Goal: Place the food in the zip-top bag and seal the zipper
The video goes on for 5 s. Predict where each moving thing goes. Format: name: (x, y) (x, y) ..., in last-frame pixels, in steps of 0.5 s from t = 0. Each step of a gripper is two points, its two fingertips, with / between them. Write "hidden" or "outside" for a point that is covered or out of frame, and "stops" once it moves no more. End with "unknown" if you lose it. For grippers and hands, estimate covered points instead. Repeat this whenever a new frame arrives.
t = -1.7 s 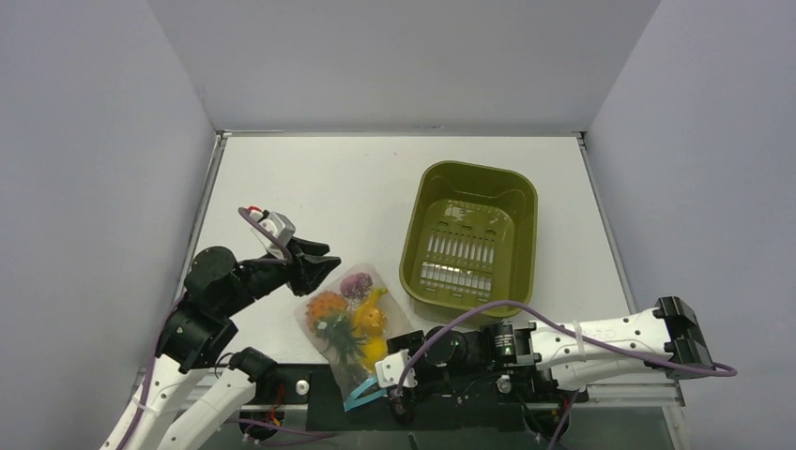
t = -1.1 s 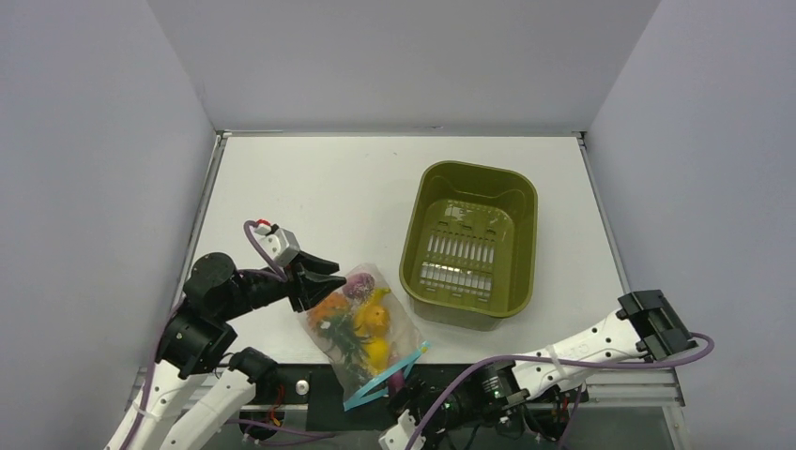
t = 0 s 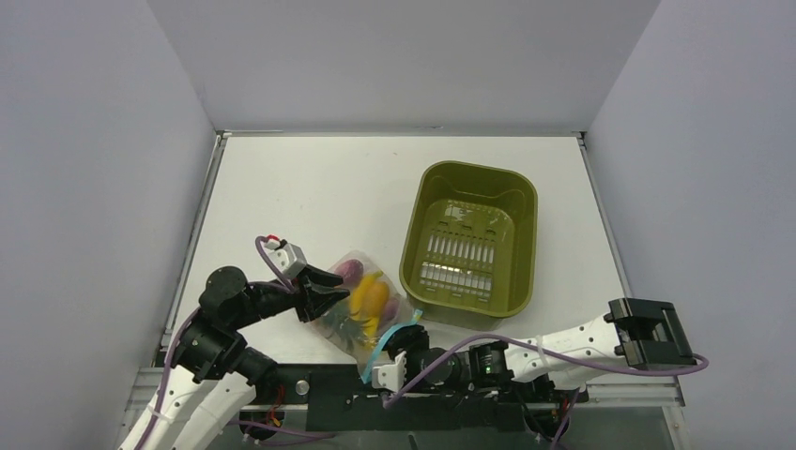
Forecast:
clear zip-top bag with toy food: (363, 312) (360, 300) (357, 288) (355, 287) (351, 286) (348, 285) (358, 297) (369, 314) (368, 316) (352, 309) (348, 307)
robot's left gripper: (343, 278)/(349, 290) (349, 290)/(355, 306) (355, 290)/(361, 306) (359, 282)/(365, 298) (364, 276)/(372, 292) (365, 278)/(366, 280) (358, 271)/(359, 274) (358, 271)/(359, 274) (356, 272)/(358, 275) (340, 260)/(342, 263) (310, 219)/(325, 234)
robot's right gripper: (388, 347)/(387, 328) (375, 317)/(381, 297) (359, 294)/(370, 273) (355, 297)/(366, 277) (355, 299)/(365, 278) (356, 303)/(367, 276) (374, 314)/(377, 278) (400, 326)/(396, 303) (389, 316)/(386, 301) (376, 298)/(377, 293) (371, 270)/(372, 266)

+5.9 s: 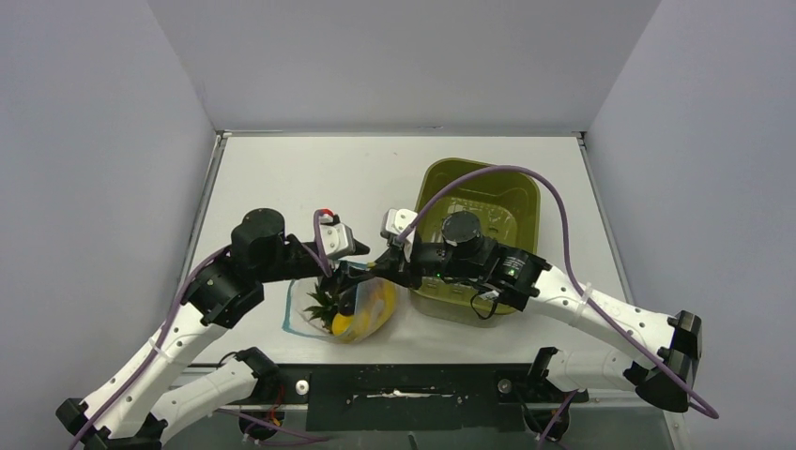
clear zip-top bag with toy food: (342, 306) (344, 308) (345, 309) (345, 309) (345, 308) (345, 309) (345, 310) (347, 311) (353, 296) (359, 277) (362, 261)
robot's left gripper: (369, 251)/(375, 273) (373, 263)/(373, 267) (373, 269)/(374, 273) (378, 264)/(380, 271) (376, 267)/(376, 271) (370, 268)/(371, 272) (365, 274)/(366, 278) (365, 274)/(366, 278) (354, 262)/(355, 266) (328, 259)/(331, 263) (314, 255)/(317, 259)
robot's right gripper: (369, 270)/(370, 265) (376, 278)/(378, 262) (372, 275)/(372, 272) (372, 276)/(371, 272) (377, 273)/(377, 269) (384, 271)/(384, 268) (369, 282)/(369, 263) (371, 277)/(371, 273) (387, 248)/(388, 244) (408, 214)/(410, 210) (411, 205)/(413, 202)

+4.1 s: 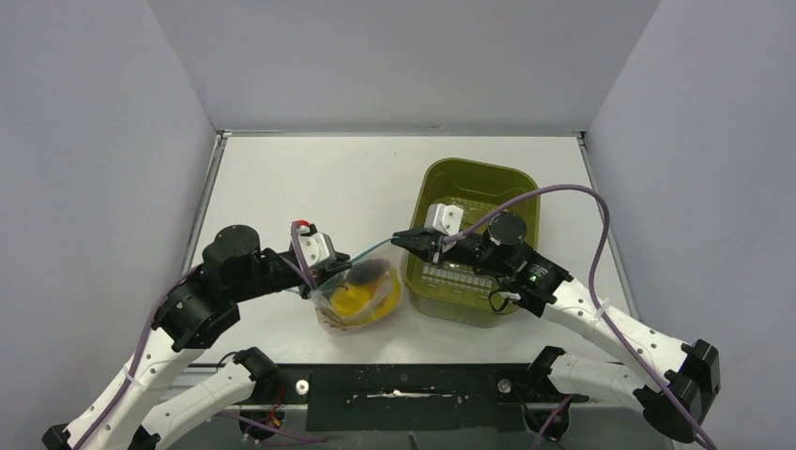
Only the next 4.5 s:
clear zip-top bag with toy food: (356, 291) (360, 272) (362, 261) (362, 262) (355, 248) (338, 234) (321, 227) stops
robot's left gripper: (349, 259)/(350, 263) (323, 259)/(325, 263) (313, 254)/(316, 258) (322, 254)/(325, 257) (314, 236)/(318, 237) (270, 221)/(273, 220) (252, 227)/(256, 225) (241, 231)/(270, 217) (270, 213)/(301, 206) (293, 201)/(320, 201)
robot's right gripper: (393, 237)/(394, 233) (412, 207)/(413, 204) (409, 206)/(410, 203) (414, 200)/(425, 184) (419, 201)/(447, 172) (438, 203)/(473, 181) (450, 199)/(487, 192) (459, 204)/(497, 203) (469, 203)/(508, 210) (471, 193)/(510, 200)

